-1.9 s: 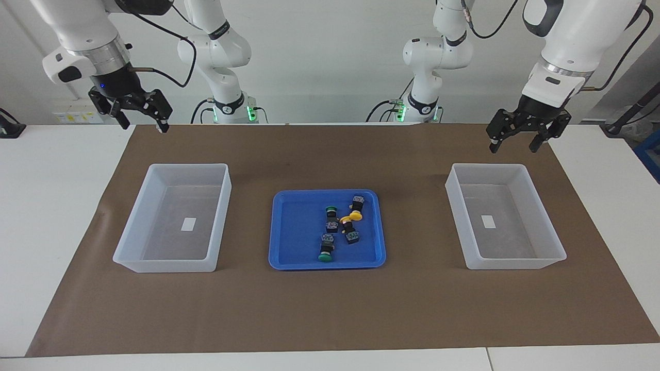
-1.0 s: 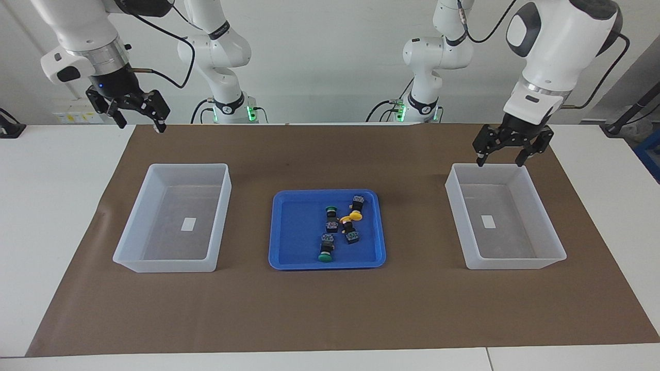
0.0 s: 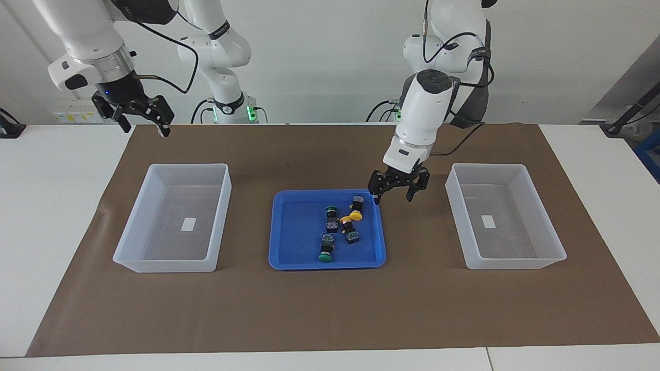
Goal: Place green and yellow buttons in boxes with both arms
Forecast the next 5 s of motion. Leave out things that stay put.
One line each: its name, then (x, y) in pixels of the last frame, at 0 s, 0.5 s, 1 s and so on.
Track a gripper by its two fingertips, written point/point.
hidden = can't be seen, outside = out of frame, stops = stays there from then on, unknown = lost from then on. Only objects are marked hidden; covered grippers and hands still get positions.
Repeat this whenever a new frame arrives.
yellow button: (357, 208) (357, 208) (357, 208) (357, 208) (357, 208) (357, 208) (360, 209) (366, 210) (388, 210) (455, 209) (505, 206)
robot's left gripper: (378, 203)/(407, 200) (358, 210)/(385, 206) (349, 204)/(374, 201) (341, 205)/(364, 204) (345, 211)/(367, 211) (345, 216)/(365, 217) (352, 219)/(364, 220) (354, 218)/(365, 219) (378, 218)/(391, 218) (451, 218)/(464, 217) (500, 214)/(512, 214)
robot's right gripper: (129, 130)/(166, 134) (129, 130)/(166, 133) (129, 130)/(166, 134) (129, 130)/(166, 133) (130, 130)/(166, 133) (130, 130)/(166, 133) (130, 130)/(166, 133) (130, 130)/(166, 134) (160, 145)/(197, 146) (224, 188)/(259, 188) (275, 226)/(307, 227)

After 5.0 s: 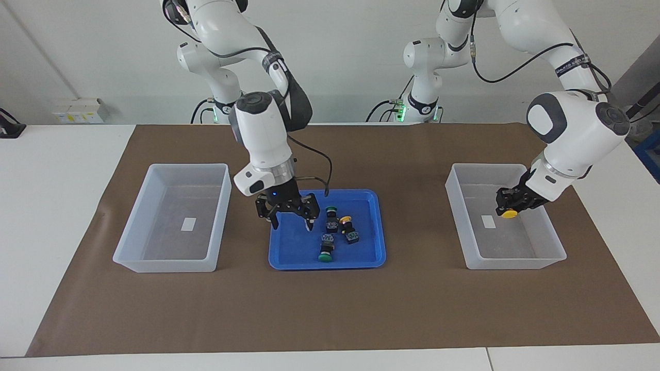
yellow button: (506, 206) (491, 209) (486, 215) stops
green button: (326, 247) (326, 247) (326, 247) (323, 247) (315, 240) (259, 220) (190, 212) (169, 212) (176, 213) (187, 216) (189, 217)
robot's left gripper: (500, 214)/(513, 214) (485, 217)/(497, 217) (481, 223)/(492, 223) (480, 224)/(496, 224) (493, 216)/(513, 217) (466, 219)/(486, 218) (454, 224)/(473, 222) (448, 227)/(466, 225) (407, 232)/(425, 229) (367, 237)/(386, 234) (355, 235)/(374, 233)
robot's right gripper: (277, 227)/(309, 228) (310, 243)/(339, 243) (310, 247)/(339, 247) (314, 250)/(333, 250) (316, 248)/(329, 248) (260, 216)/(275, 218) (179, 214)/(195, 215) (160, 214)/(174, 214) (174, 213)/(187, 213) (174, 216)/(194, 217) (161, 214)/(191, 215)

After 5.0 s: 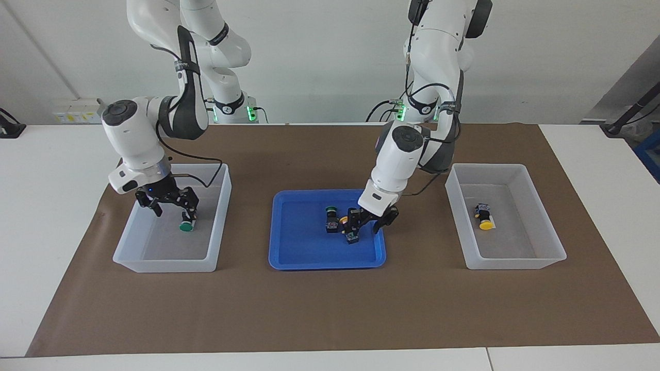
yellow button: (350, 230) (350, 230) (350, 230) (350, 229) (352, 230) (368, 233) (428, 232) (501, 225) (531, 220) (518, 222) (512, 226)
green button: (331, 220) (331, 220) (331, 220) (331, 220) (331, 220) (331, 220) (331, 220) (331, 220) (331, 220) (324, 219) (272, 213)
robot's left gripper: (355, 235)/(373, 233) (347, 233)/(365, 232) (344, 233)/(362, 232) (342, 233)/(358, 232) (344, 234)/(357, 233) (354, 235)/(367, 234) (419, 238)/(432, 235) (495, 225)/(509, 224) (528, 219)/(541, 219) (509, 223)/(522, 223) (505, 227)/(518, 227)
robot's right gripper: (160, 214)/(190, 215) (151, 191)/(185, 192) (148, 183)/(183, 183) (154, 174)/(190, 173) (158, 160)/(195, 158) (201, 171)/(236, 167) (265, 201)/(297, 197) (313, 214)/(342, 209) (317, 227)/(344, 221) (326, 228)/(337, 226) (312, 222)/(325, 221)

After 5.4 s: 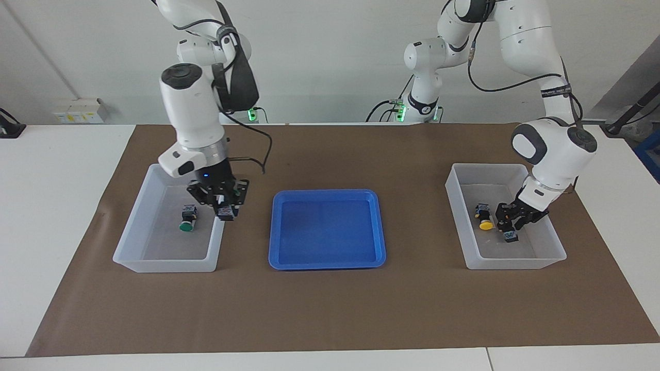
green button: (225, 208) (177, 215) (170, 224) (164, 233) (160, 237) stops
robot's left gripper: (502, 229)/(518, 229) (511, 225)/(531, 225) (516, 194)/(540, 195) (497, 170)/(523, 171) (482, 169)/(506, 169) (489, 158)/(520, 157) (496, 154)/(529, 151) (488, 147)/(520, 146) (490, 146)/(522, 145) (499, 141)/(533, 140) (497, 143)/(532, 143)
robot's right gripper: (219, 214)/(234, 214) (163, 222)/(177, 220) (168, 227)/(182, 226) (162, 227)/(194, 225) (167, 208)/(200, 210) (147, 167)/(184, 172) (130, 135)/(168, 140) (125, 128)/(161, 133) stops

